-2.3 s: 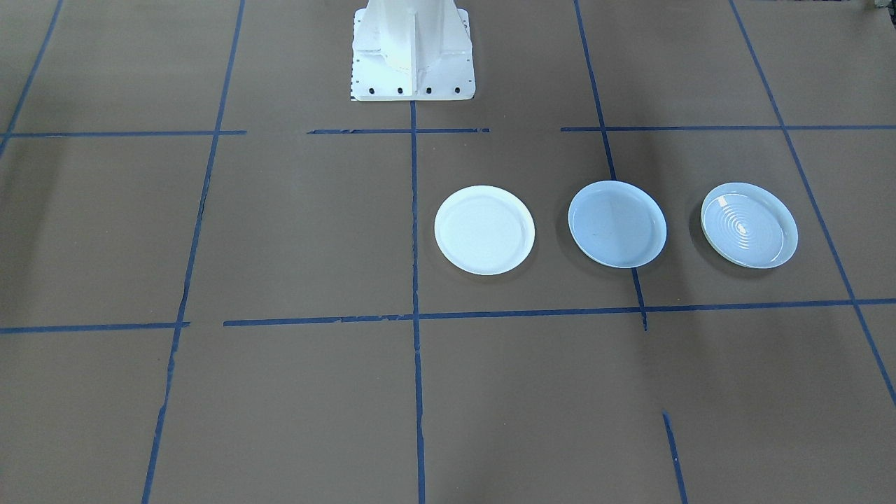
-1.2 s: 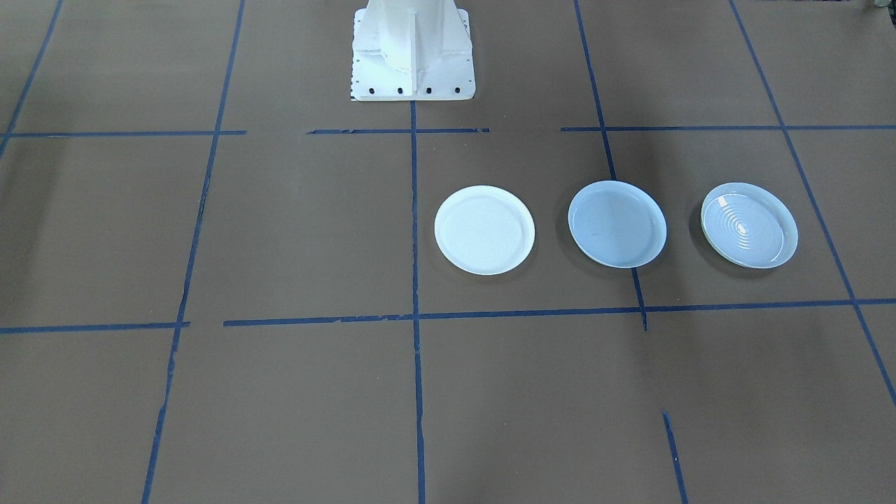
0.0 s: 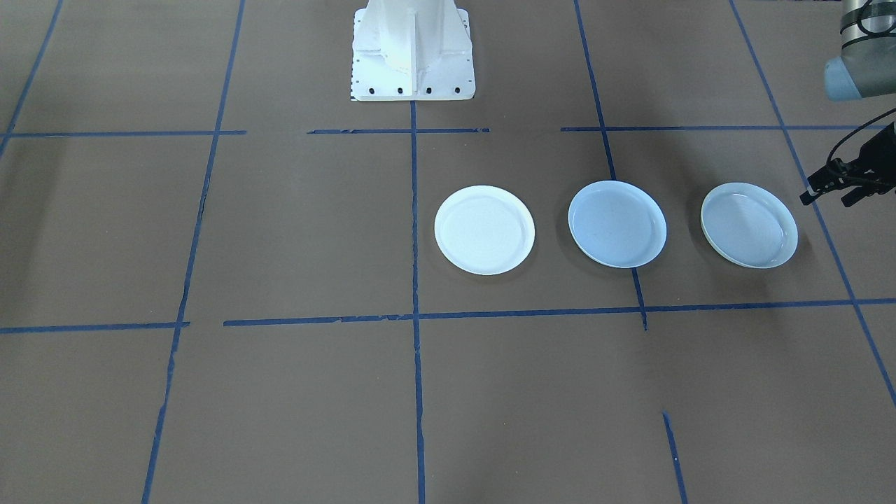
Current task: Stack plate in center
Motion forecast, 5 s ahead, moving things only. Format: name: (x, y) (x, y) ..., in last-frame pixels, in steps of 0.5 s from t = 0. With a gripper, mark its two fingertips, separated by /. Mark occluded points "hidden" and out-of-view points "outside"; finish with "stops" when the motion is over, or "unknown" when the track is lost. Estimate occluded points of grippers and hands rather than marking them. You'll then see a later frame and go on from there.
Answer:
light blue plate: (749, 225) (749, 225) (749, 225) (748, 223) (743, 214) (738, 205) (722, 202) (696, 203) (670, 205) (637, 211) (620, 217)
black robot gripper: (804, 200)/(846, 203) (795, 209)/(829, 212) (787, 218)/(813, 222) (781, 222)/(799, 226) (779, 214)/(791, 217) (778, 206)/(784, 209) (762, 203)/(766, 205) (737, 202)/(741, 205) (710, 202)/(715, 205) (678, 207)/(682, 209) (656, 200)/(670, 204)

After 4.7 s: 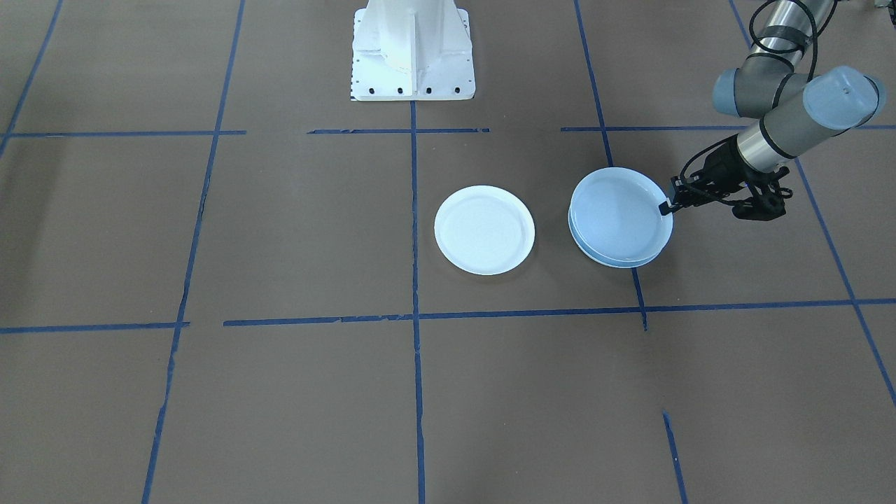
white plate: (484, 230) (484, 230) (484, 230) (484, 230) (484, 230) (484, 230) (484, 230) (484, 230) (478, 228) (487, 228) (537, 226)
black robot gripper: (662, 209)/(666, 211) (650, 192)/(672, 197) (635, 178)/(673, 186) (594, 190)/(629, 196) (552, 202)/(585, 206) (515, 213)/(545, 215) (517, 217)/(539, 220) (518, 221)/(534, 225) (522, 220)/(528, 222) (535, 218)/(540, 220) (587, 216)/(592, 219)

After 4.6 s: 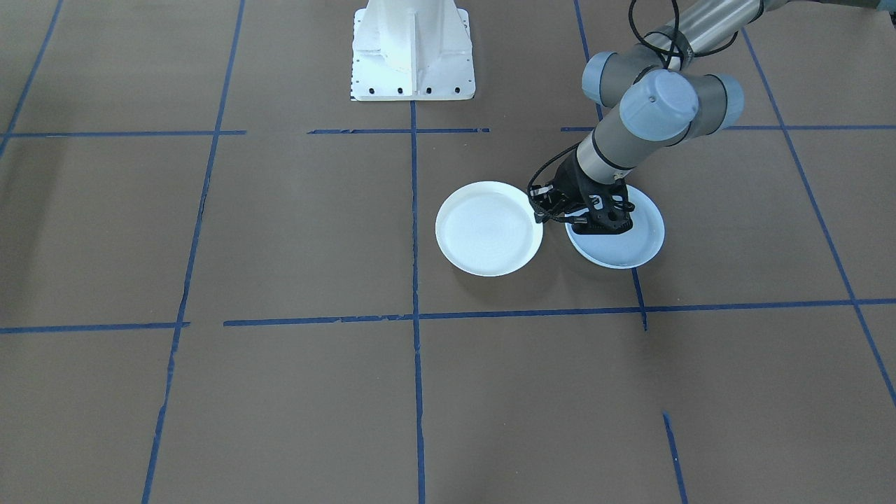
white plate: (489, 228) (549, 225) (606, 222) (628, 212) (621, 218) (615, 224) stops
black robot gripper: (538, 217)/(543, 220) (599, 216)/(604, 219) (656, 215)/(660, 218) (678, 207)/(684, 210) (676, 201)/(704, 209) (675, 196)/(721, 209) outside outside outside outside outside

